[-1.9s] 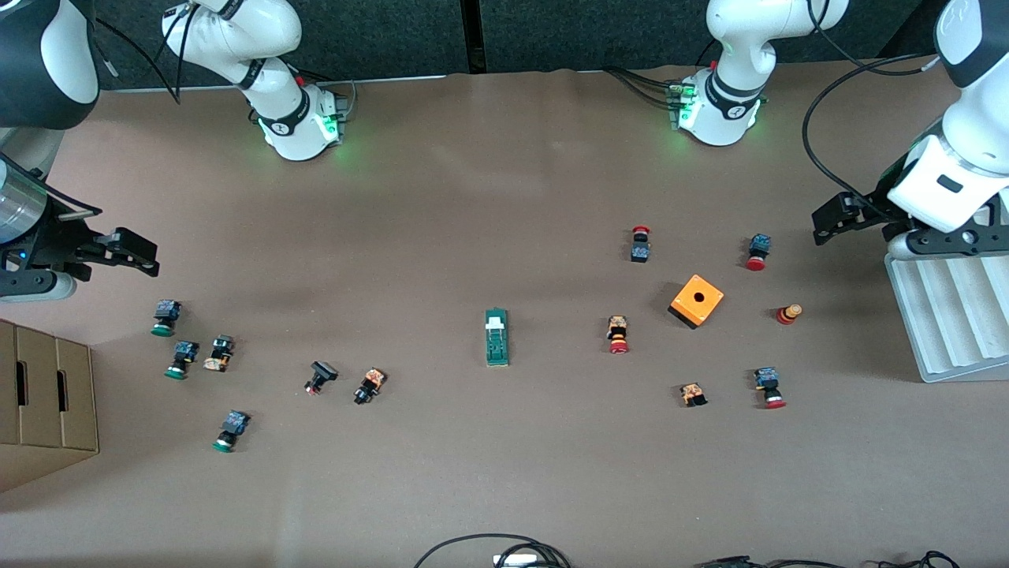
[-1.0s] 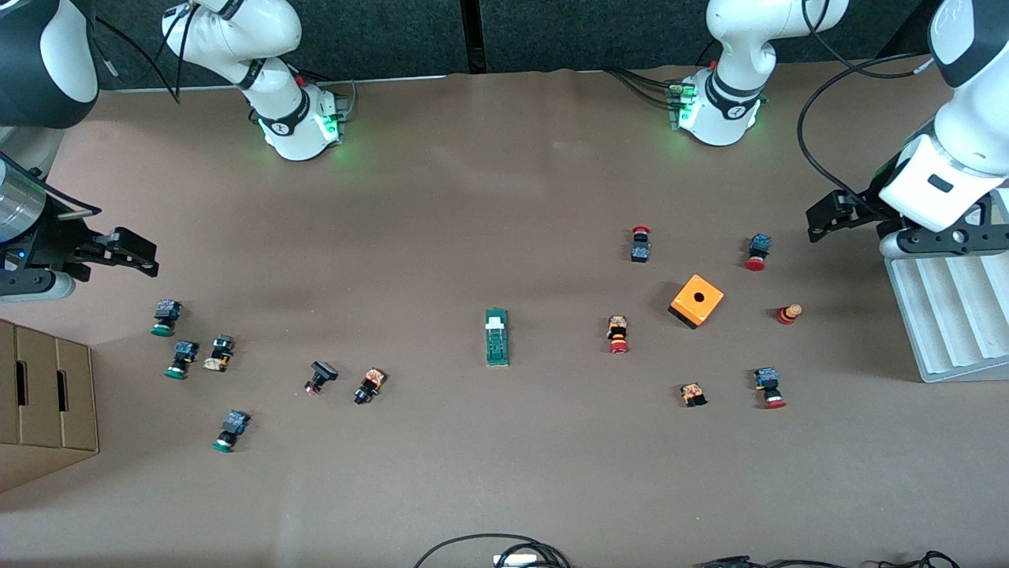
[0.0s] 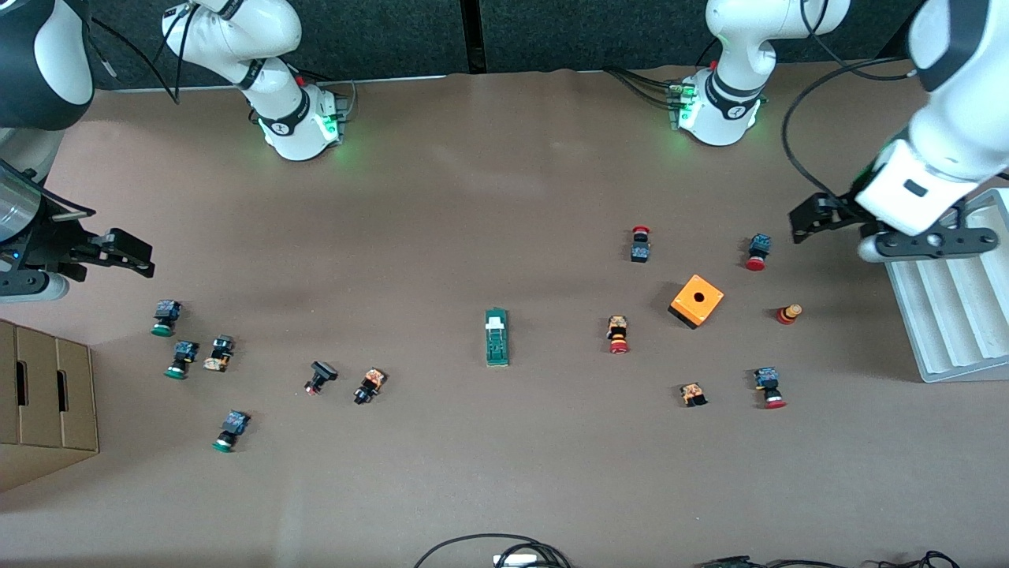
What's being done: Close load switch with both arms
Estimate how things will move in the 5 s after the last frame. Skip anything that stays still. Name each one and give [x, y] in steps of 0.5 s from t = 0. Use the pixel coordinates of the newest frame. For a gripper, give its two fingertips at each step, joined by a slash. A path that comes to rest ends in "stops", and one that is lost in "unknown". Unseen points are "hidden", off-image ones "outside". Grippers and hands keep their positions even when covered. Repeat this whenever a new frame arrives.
robot's left gripper: [798, 239]/[861, 236] [720, 229]/[781, 220] [643, 232]/[702, 219] [548, 243]/[602, 229] [494, 266]/[544, 257] [474, 288]/[519, 281] [480, 310]/[521, 308] [476, 312]/[514, 310] [482, 321]/[517, 321] [480, 326]/[511, 326] [481, 327]/[509, 327]
robot's right gripper: [86, 277]/[148, 274] [87, 277]/[149, 274] [85, 277]/[148, 274] [83, 277]/[145, 274] [83, 277]/[146, 274] [85, 286]/[146, 283] [73, 291]/[135, 290] [72, 293]/[134, 292] [111, 312]/[169, 310] [188, 317]/[239, 315] [308, 316]/[350, 335]

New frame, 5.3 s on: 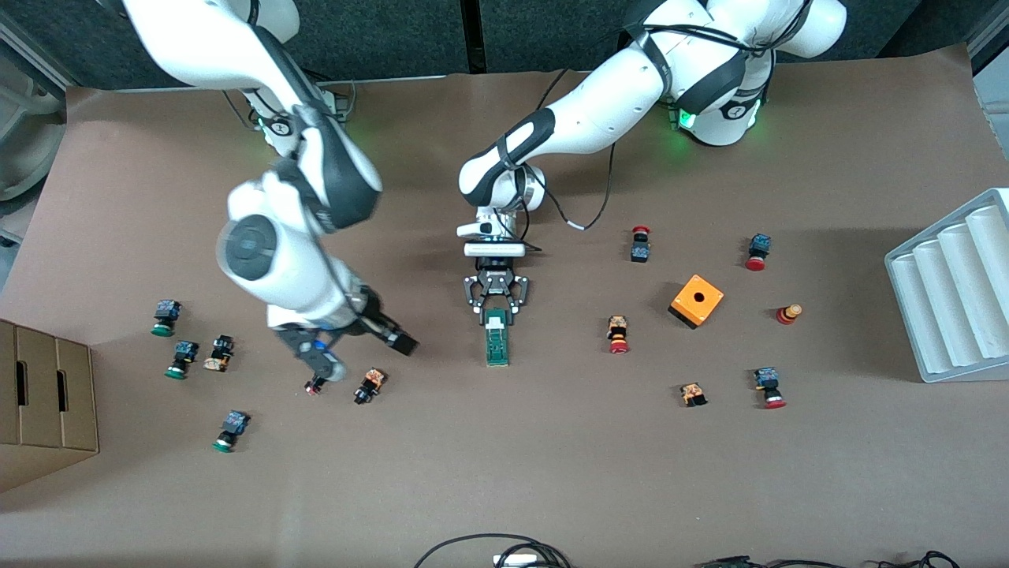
robot's right gripper: [374, 318]/[408, 346] [457, 301]/[473, 341] [490, 306]/[499, 341] [494, 306]/[501, 335] [493, 308]/[499, 332] [491, 314]/[496, 335] [492, 319]/[496, 336] [492, 320]/[495, 334] [492, 321]/[494, 332] [492, 328]/[494, 339] [492, 338]/[494, 347]

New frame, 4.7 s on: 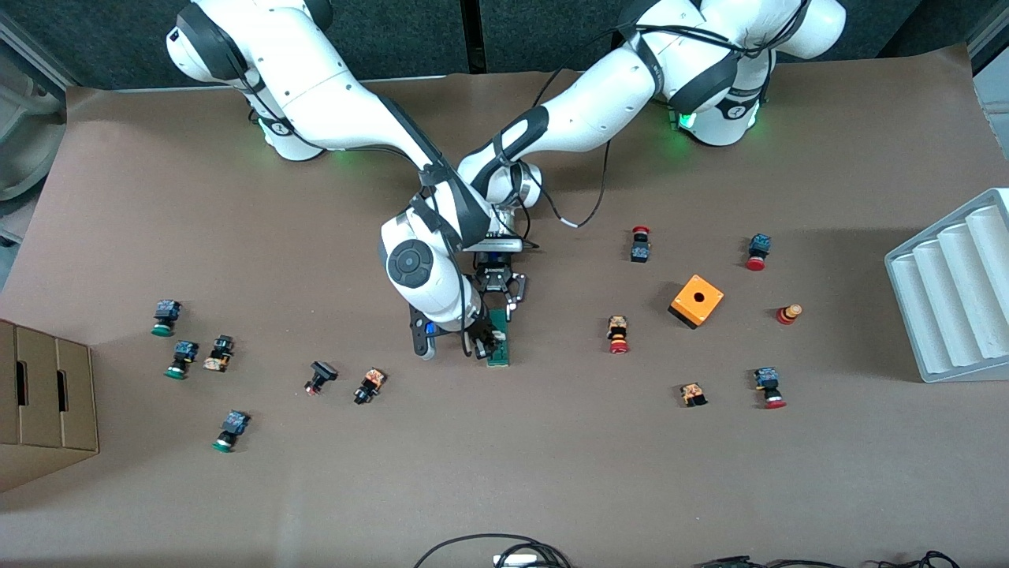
robot's right gripper: [491, 335]/[493, 345] [493, 341]/[494, 350] [494, 344]/[495, 353] [495, 351]/[496, 361] [497, 355]/[498, 366] [495, 359]/[497, 370] [495, 360]/[497, 371] [495, 361]/[497, 373] [482, 354]/[487, 386] [413, 330]/[432, 373] [250, 263]/[287, 291]

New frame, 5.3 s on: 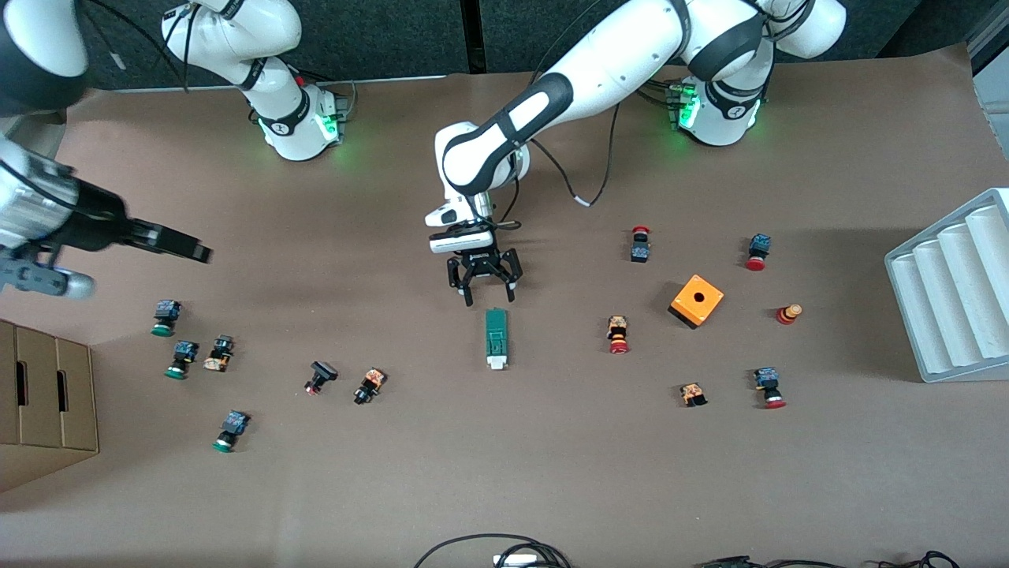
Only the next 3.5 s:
robot's left gripper: [471, 307]/[510, 303] [464, 287]/[503, 286] [477, 276]/[517, 280] [509, 266]/[554, 277] [554, 264]/[604, 282] [624, 262]/[683, 281] [711, 254]/[777, 267] [800, 250]/[865, 253]
robot's right gripper: [163, 248]/[208, 259] [80, 250]/[134, 247] [71, 250]/[128, 246] [67, 251]/[124, 247] [63, 263]/[121, 259] stops

